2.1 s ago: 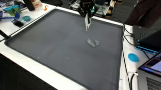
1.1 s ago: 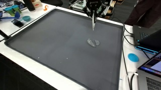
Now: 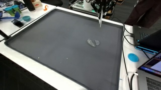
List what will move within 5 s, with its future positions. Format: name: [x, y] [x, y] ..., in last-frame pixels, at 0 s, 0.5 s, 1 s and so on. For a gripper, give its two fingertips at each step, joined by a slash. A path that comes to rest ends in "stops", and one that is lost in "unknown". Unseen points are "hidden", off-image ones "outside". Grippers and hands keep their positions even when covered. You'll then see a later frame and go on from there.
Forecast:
white scraper with markers: [101, 17] [106, 13] [112, 9] [113, 9] [101, 20] [96, 27] [94, 33] [91, 38] [90, 40] [89, 42] [89, 43]
gripper: [99, 19]/[100, 19] [105, 15]/[105, 15] [110, 9]/[111, 9] [111, 9]/[112, 9] [99, 20]/[99, 20] [96, 32]/[96, 32] [93, 37]/[94, 37] [92, 38]/[93, 38] [91, 40]/[92, 40] [90, 43]/[91, 43] [90, 43]/[91, 43]

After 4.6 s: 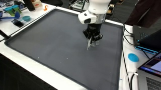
white scraper with markers: [89, 43] [90, 43] [90, 43] [90, 42] [89, 41] [88, 40] [88, 39] [87, 40] [87, 41] stops
gripper: [90, 43]/[91, 43] [90, 43]/[91, 43] [90, 43]/[91, 43] [90, 42]/[91, 42] [90, 41]/[90, 41] [89, 39]/[89, 40] [88, 38]/[89, 39] [88, 39]/[88, 39] [88, 40]/[88, 40] stops

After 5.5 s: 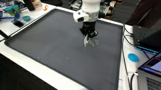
white scraper with markers: [87, 40] [87, 38] [87, 37] [88, 36] [90, 35] [95, 31] [99, 28] [99, 28] [104, 30] [110, 31] [115, 33]
gripper: [87, 40]/[88, 40] [87, 38]/[87, 38] [87, 37]/[88, 37] [89, 37]/[90, 37] [90, 35]/[91, 35] [95, 31]/[95, 32] [98, 29]/[98, 30] [98, 30]/[99, 30] [106, 26]/[107, 26] [111, 28]/[112, 28] [112, 33]/[112, 33]

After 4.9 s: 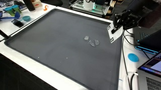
white scraper with markers: [115, 32] [113, 36] [112, 39] [111, 41] [110, 42] [109, 42] [105, 41] [97, 39] [89, 36] [83, 33] [81, 29]
gripper: [112, 33]/[112, 33] [111, 37]/[112, 37] [109, 41]/[109, 41] [108, 41]/[108, 41] [108, 43]/[108, 43] [107, 44]/[107, 44] [103, 42]/[104, 42] [94, 41]/[94, 41] [88, 38]/[88, 38] [82, 33]/[83, 33] [79, 30]/[80, 30]

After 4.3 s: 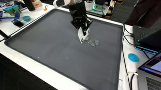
white scraper with markers: [84, 34] [82, 30] [80, 26] [82, 25] [83, 24] [84, 24] [85, 23] [90, 19] [96, 14] [101, 9] [96, 13]
gripper: [84, 35]/[84, 35] [80, 31]/[80, 31] [81, 28]/[81, 28] [82, 26]/[83, 26] [84, 26]/[84, 26] [85, 26]/[85, 26] [86, 25]/[86, 25] [88, 23]/[88, 23] [93, 17]/[93, 17] [100, 10]/[100, 10] [101, 9]/[102, 9]

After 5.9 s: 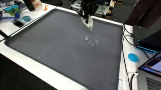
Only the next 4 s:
white scraper with markers: [87, 22] [88, 26] [88, 30] [89, 33] [88, 34] [88, 35] [86, 35] [86, 35] [85, 35]
gripper: [87, 23]/[87, 23] [89, 30]/[89, 30] [89, 33]/[90, 33] [88, 34]/[89, 34] [88, 35]/[88, 35] [88, 36]/[88, 36] [86, 36]/[87, 36] stops

